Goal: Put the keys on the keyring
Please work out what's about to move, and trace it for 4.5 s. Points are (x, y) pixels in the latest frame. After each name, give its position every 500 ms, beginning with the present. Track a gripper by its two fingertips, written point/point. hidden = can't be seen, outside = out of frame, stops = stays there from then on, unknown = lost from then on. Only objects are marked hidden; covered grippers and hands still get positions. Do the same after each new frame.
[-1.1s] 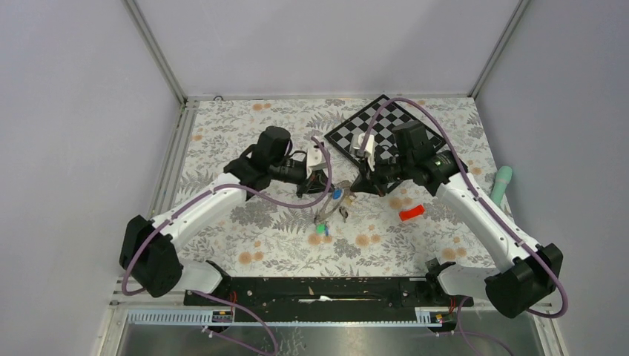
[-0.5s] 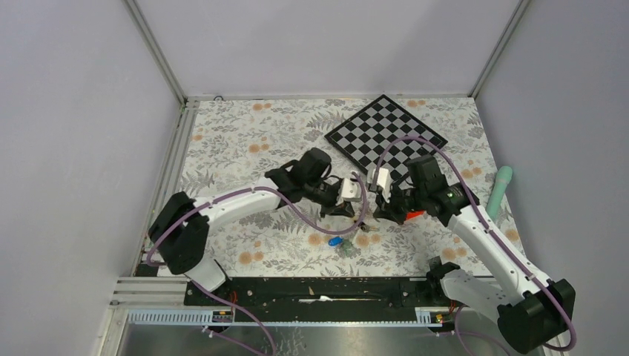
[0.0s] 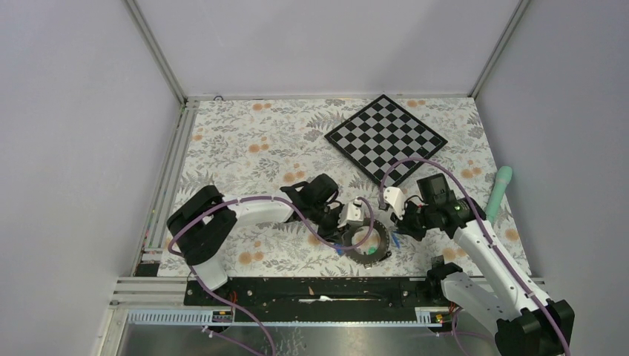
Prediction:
robot's left gripper: (344, 239)/(344, 244) (335, 221)/(335, 231) (323, 198)/(325, 212) (312, 185)/(317, 203) (278, 154)/(296, 173) (228, 122)/(256, 130) (223, 122)/(252, 130) (226, 130)/(254, 138) (229, 130)/(256, 139) (233, 132)/(260, 141)
robot's right gripper: (399, 231)/(399, 231) (409, 232)/(409, 232) (412, 230)/(412, 230) (416, 232)/(418, 228) (400, 204)/(417, 182) (393, 152)/(422, 141) (403, 151)/(433, 145) (402, 154)/(432, 147) stops

